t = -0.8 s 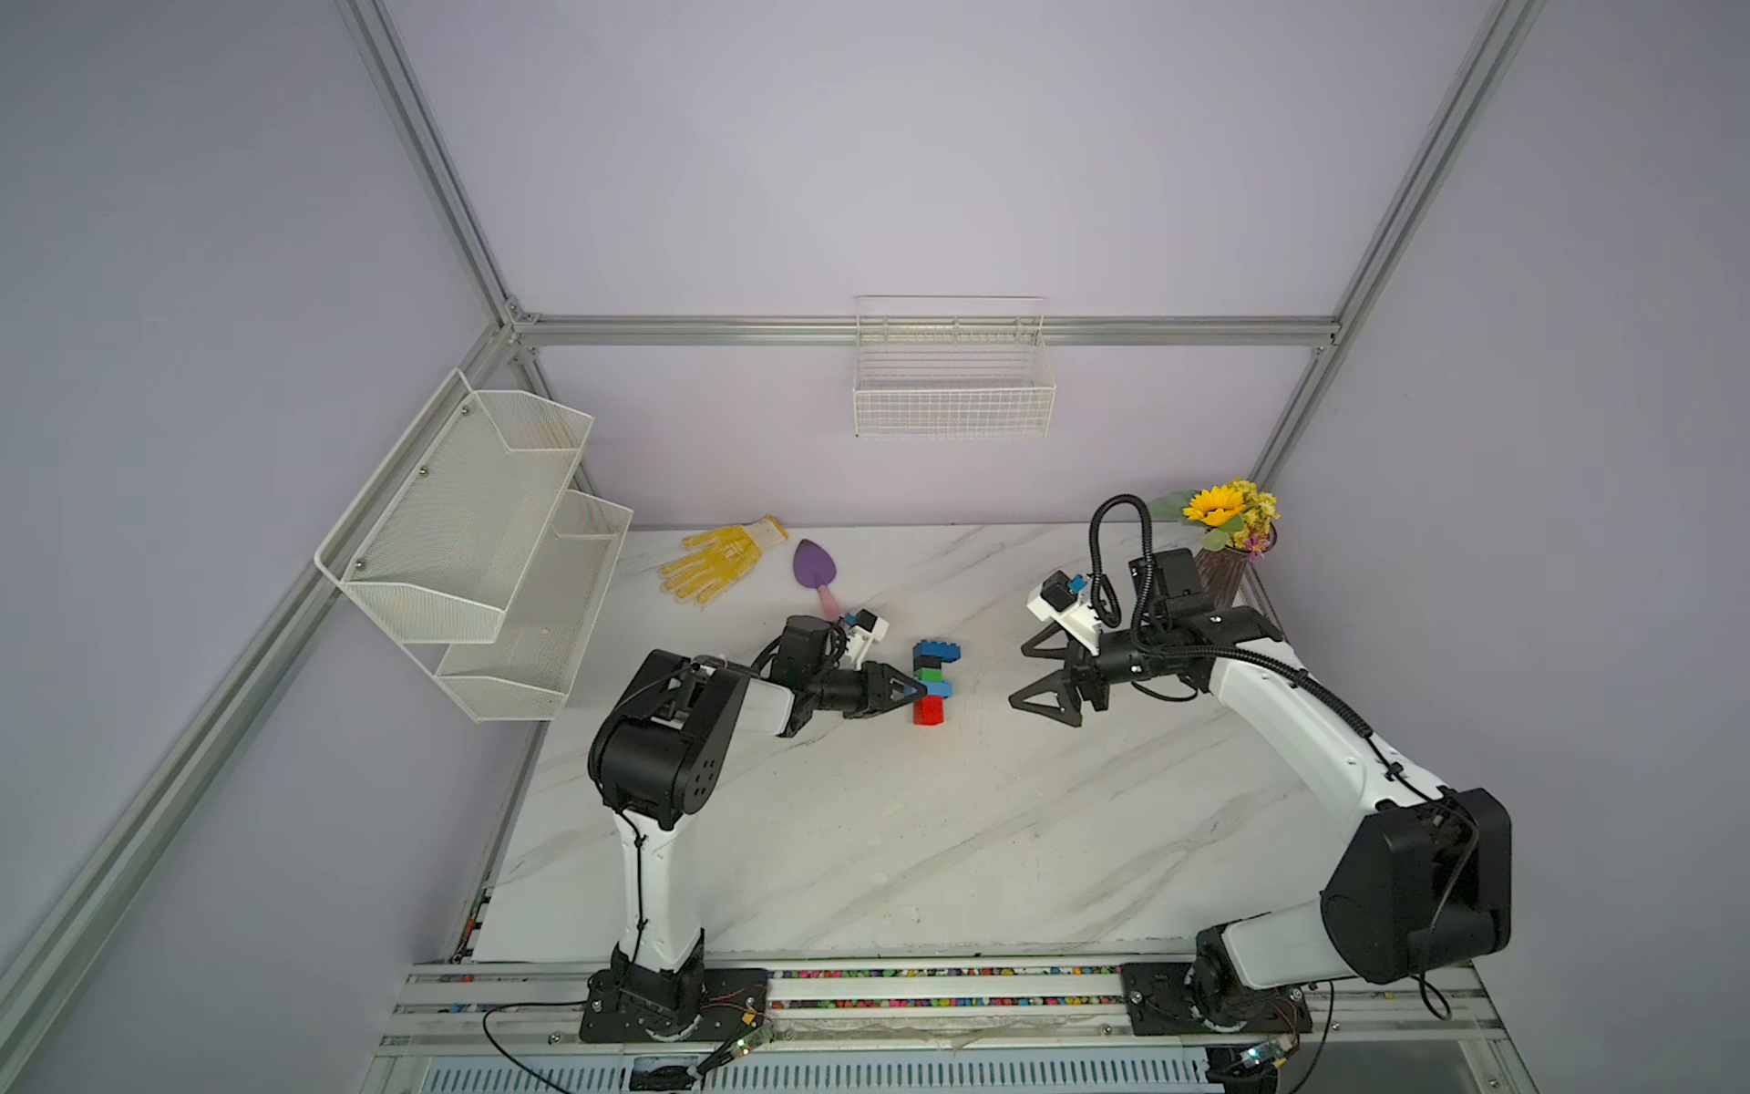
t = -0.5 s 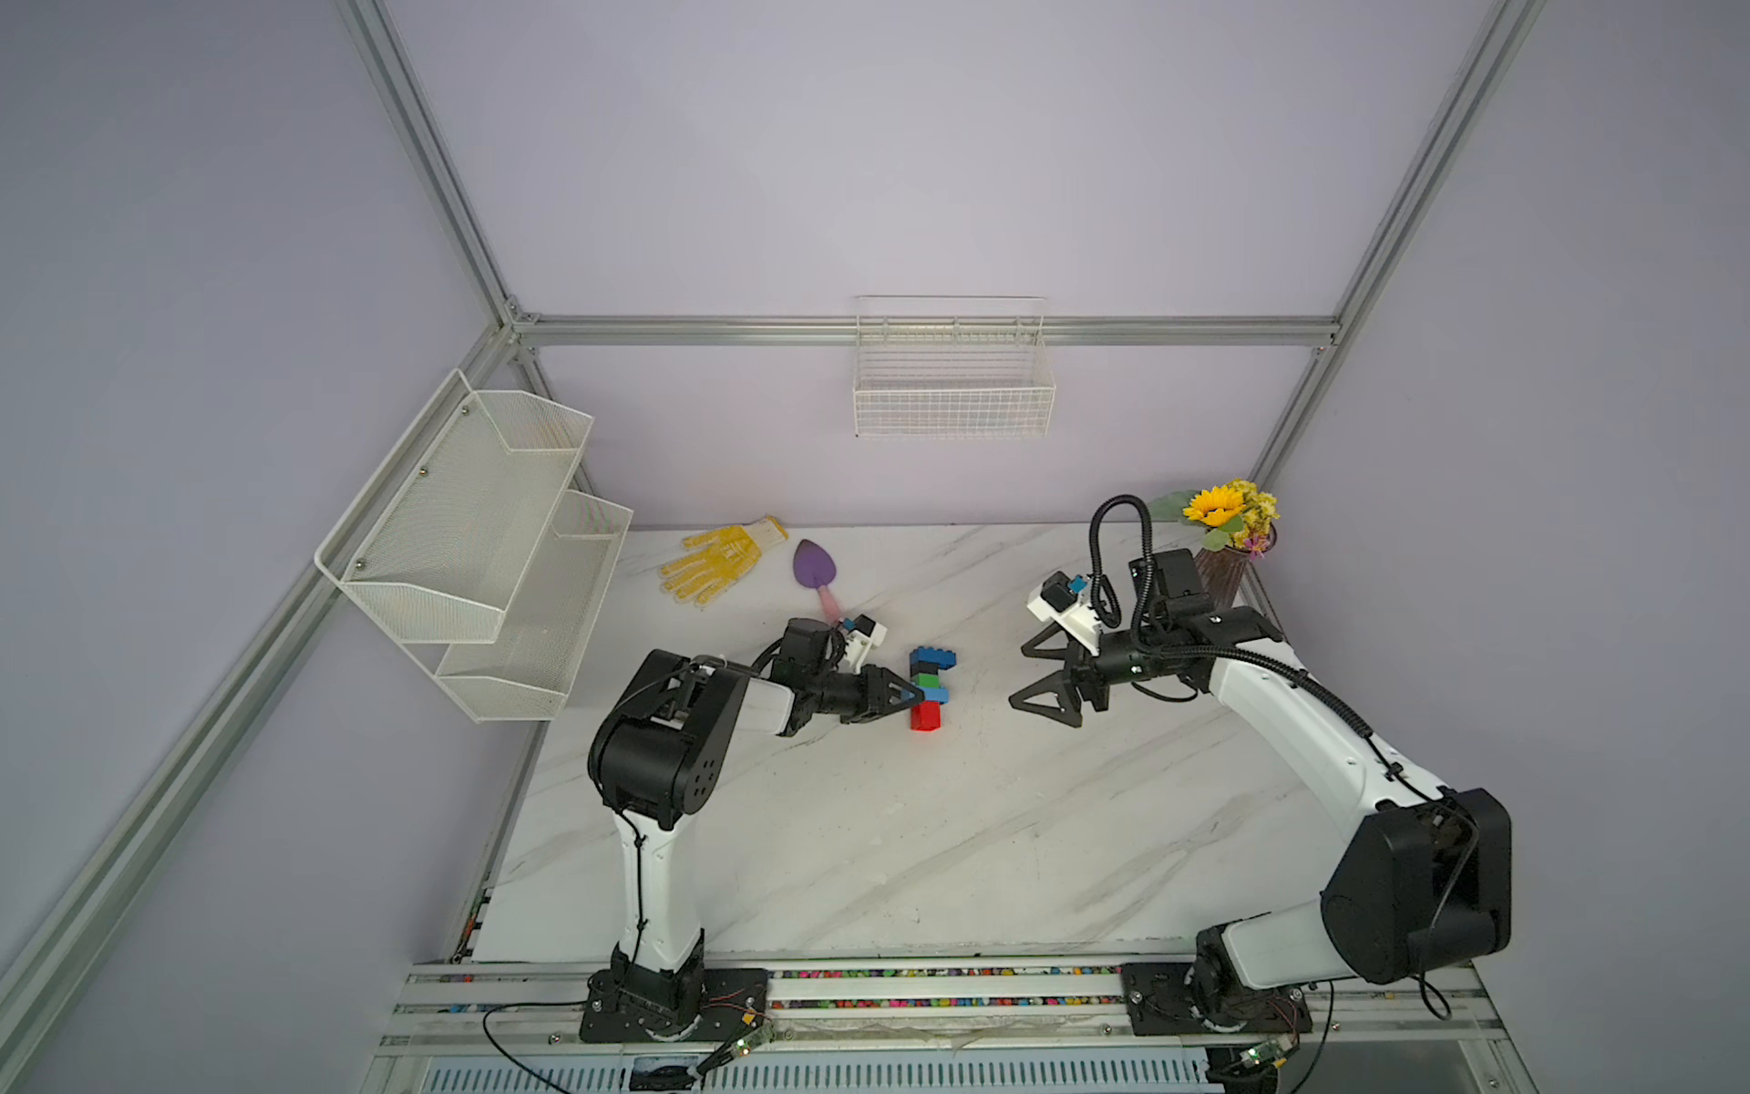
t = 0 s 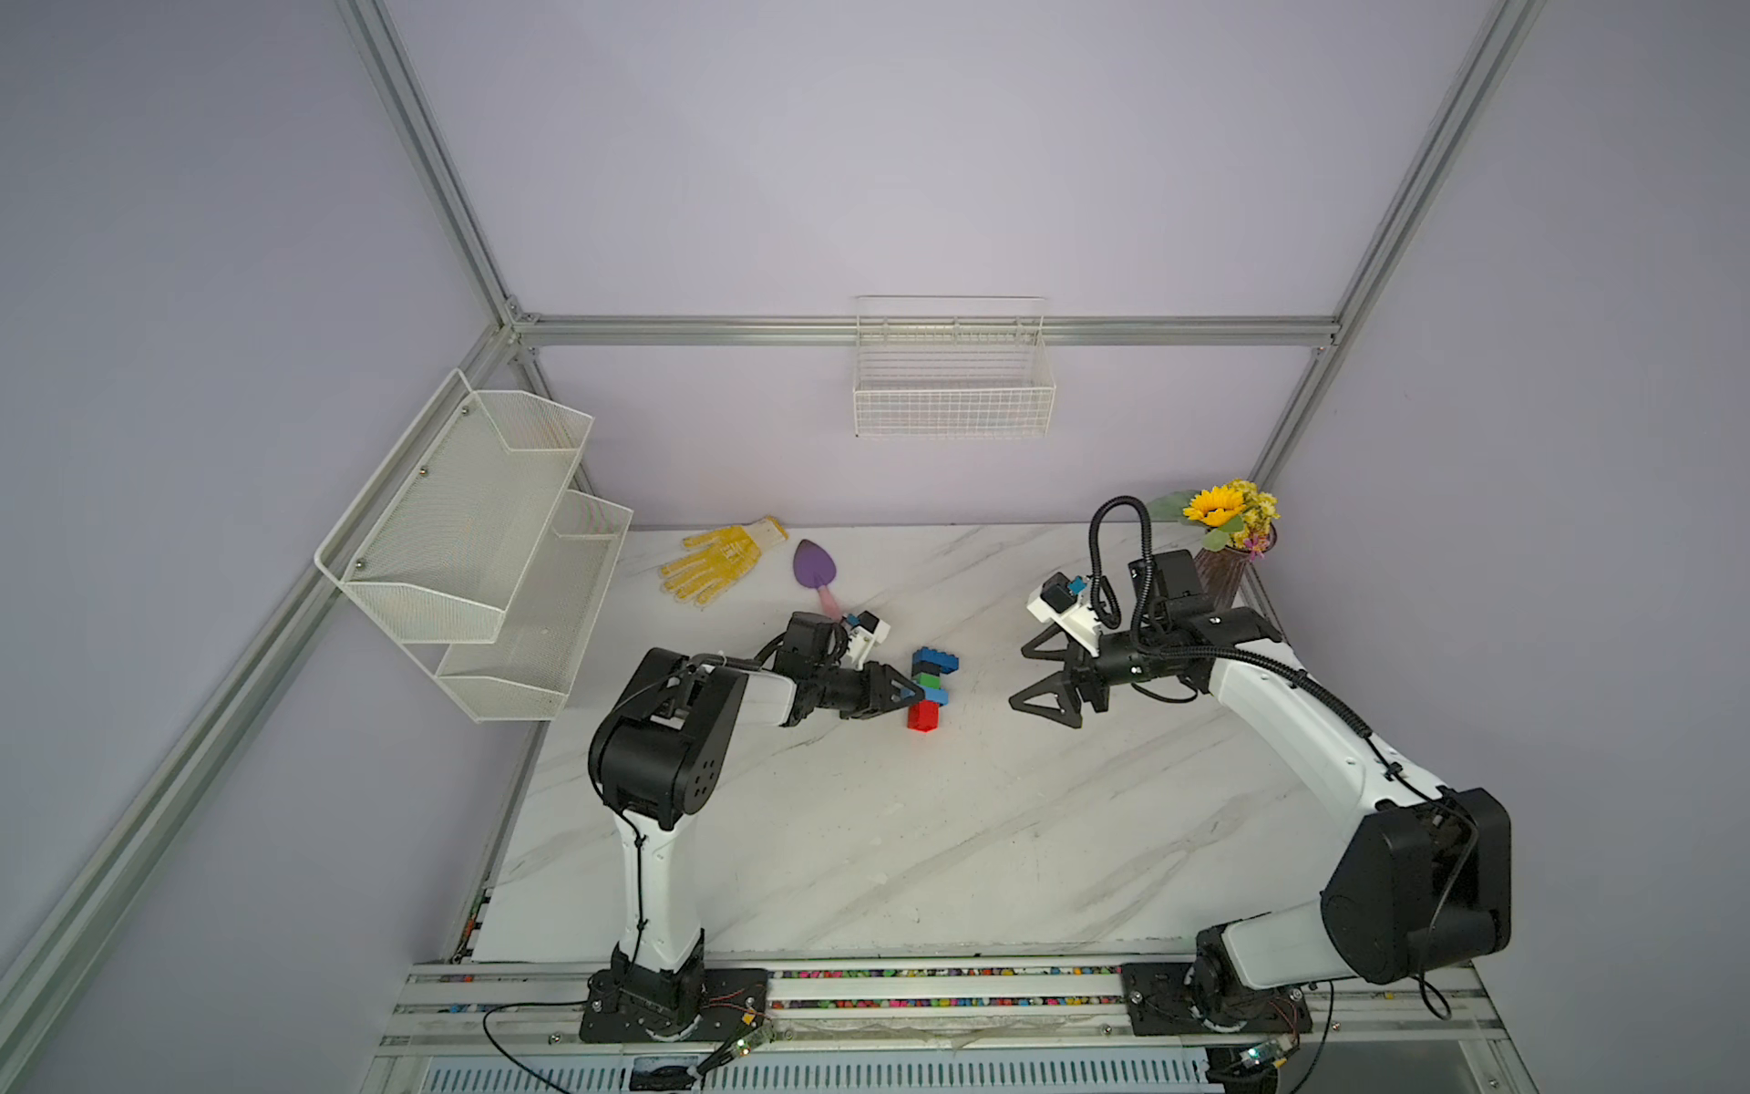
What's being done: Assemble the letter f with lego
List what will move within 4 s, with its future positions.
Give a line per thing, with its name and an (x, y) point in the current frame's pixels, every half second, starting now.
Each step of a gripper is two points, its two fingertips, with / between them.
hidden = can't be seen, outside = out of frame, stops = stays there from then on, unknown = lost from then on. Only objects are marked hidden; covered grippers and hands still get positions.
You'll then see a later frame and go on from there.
robot's left gripper: (912, 697)/(924, 693) (906, 702)/(921, 698) (893, 705)/(913, 702) (864, 696)/(891, 698) (765, 664)/(807, 666) (692, 693)/(759, 691) (673, 675)/(743, 670) (665, 683)/(736, 676) (664, 693)/(736, 686)
robot's right gripper: (1013, 701)/(1024, 654) (1012, 703)/(1024, 656) (1011, 703)/(1022, 656) (1007, 702)/(1020, 657) (1008, 688)/(1042, 651) (1055, 684)/(1107, 667) (1095, 668)/(1153, 667) stops

